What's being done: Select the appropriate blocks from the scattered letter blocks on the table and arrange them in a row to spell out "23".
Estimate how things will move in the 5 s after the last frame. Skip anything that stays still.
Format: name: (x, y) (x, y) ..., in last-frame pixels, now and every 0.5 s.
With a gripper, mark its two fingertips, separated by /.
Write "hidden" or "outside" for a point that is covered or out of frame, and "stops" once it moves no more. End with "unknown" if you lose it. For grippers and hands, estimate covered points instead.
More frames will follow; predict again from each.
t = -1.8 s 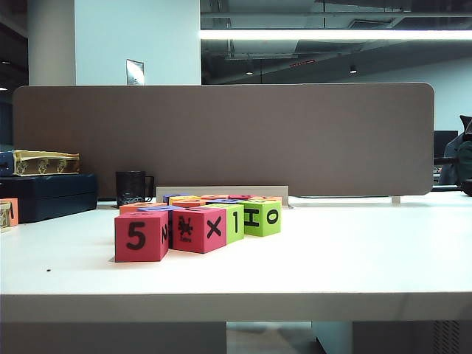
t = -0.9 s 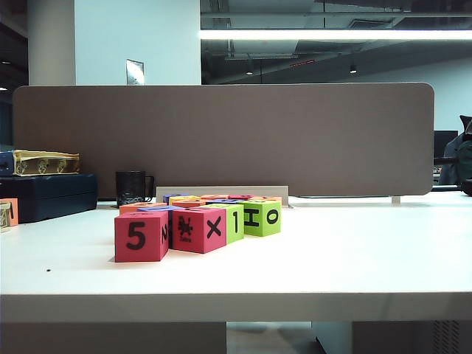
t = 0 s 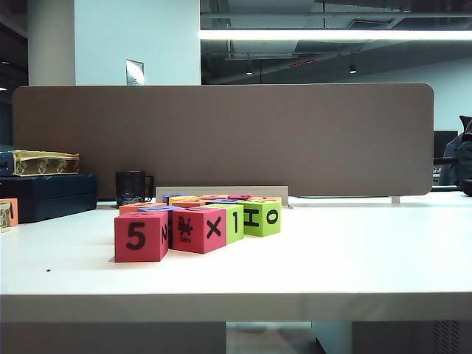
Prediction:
robot's left gripper: outside outside outside outside outside (112, 84)/(114, 84) (133, 145)/(141, 143) (122, 161)/(154, 155) (124, 191)/(158, 186) (132, 203)/(170, 196) (123, 215)/(162, 213)

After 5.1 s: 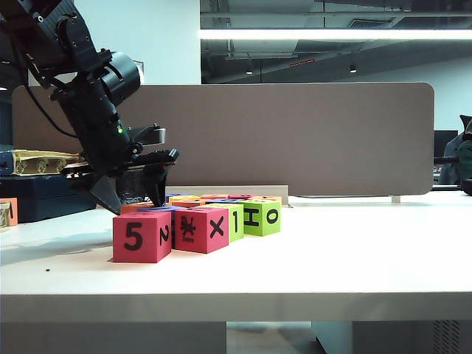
orange block with letter I: (144, 222) (139, 217) (144, 163) (228, 148) (264, 196) (266, 220) (260, 230) (263, 234) stops
robot's left gripper: (123, 215)/(162, 213) (129, 216)/(157, 214) (132, 160)/(159, 156) (206, 147)/(238, 137) (254, 188)/(292, 183) (246, 206)/(284, 201) (244, 224)/(282, 220) (239, 225)/(290, 220) (252, 161)/(297, 159) (231, 159)/(266, 156) (251, 179)/(286, 175)

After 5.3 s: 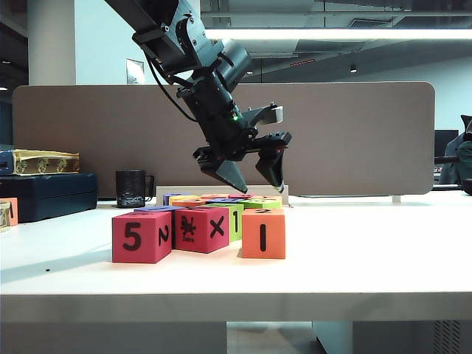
green block with letters H and O: (260, 218) (260, 218) (261, 218) (262, 218) (270, 209) (306, 187) (329, 206) (320, 224) (316, 231) (316, 234) (320, 233)
robot's left gripper: (248, 190)/(283, 190) (250, 196)/(284, 197) (251, 203)/(284, 204) (252, 207)/(279, 209) (261, 195)/(285, 197) (297, 170)/(318, 174) (327, 182)/(340, 184) (326, 199)/(332, 205) (324, 216)/(330, 223) (316, 204)/(327, 213) (338, 172)/(359, 171)

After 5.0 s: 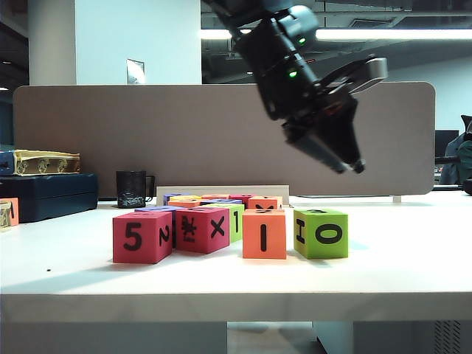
orange block with letter I: (263, 234) (263, 234) (263, 234) (262, 234) (260, 235) (259, 235) (253, 235) stops
green block with letters H and O: (320, 233) (319, 233) (316, 234) (312, 235) (308, 236) (304, 236) (297, 235) stops
robot's left gripper: (344, 170)/(362, 169) (366, 194)/(368, 195) (346, 218)/(347, 218) (340, 222)/(342, 222) (347, 225)/(348, 226) (355, 229)/(356, 230) (330, 228)/(331, 228) (344, 202)/(344, 203) (256, 166)/(256, 166) (197, 140)/(198, 140) (188, 169)/(188, 169)

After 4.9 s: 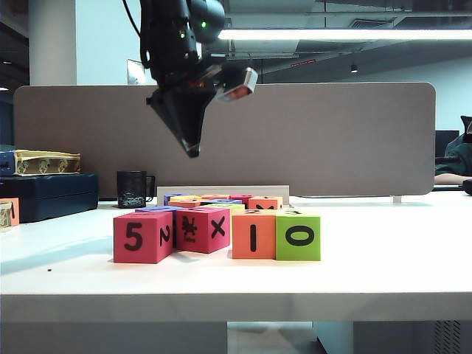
red block with numbers 5, 2 and 4: (142, 237) (142, 237) (142, 237) (142, 237) (142, 237) (142, 237) (142, 237) (142, 237) (147, 232) (154, 227) (154, 224)
red block with letter X and zebra: (202, 230) (202, 230) (207, 227) (218, 222) (225, 220) (233, 218) stops
blue block with slanted mark: (161, 228) (161, 228) (161, 226) (163, 225) (164, 224) (166, 223) (166, 223) (166, 223) (164, 223) (158, 220) (154, 219)
green block with number 1: (221, 223) (221, 223) (229, 221) (243, 218) (251, 217) (259, 216) stops
blue letter block: (221, 216) (221, 216) (224, 215) (229, 214) (233, 213) (237, 212) stops
robot's left gripper: (192, 158)/(192, 158) (178, 216)/(179, 216) (206, 242)/(206, 242) (222, 226)/(222, 226) (198, 176)/(198, 176) (167, 195)/(167, 195) (153, 195)/(153, 195) (138, 240)/(139, 240) (138, 247)/(139, 247) (180, 230)/(181, 230) (179, 206)/(179, 206)

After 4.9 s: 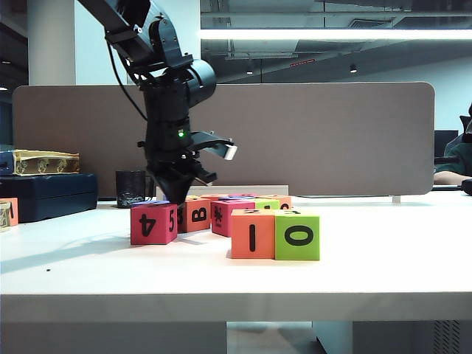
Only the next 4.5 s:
robot's left gripper: (180, 209)/(180, 209) (215, 154)/(215, 154) (177, 17)/(178, 17) outside outside outside outside outside outside outside

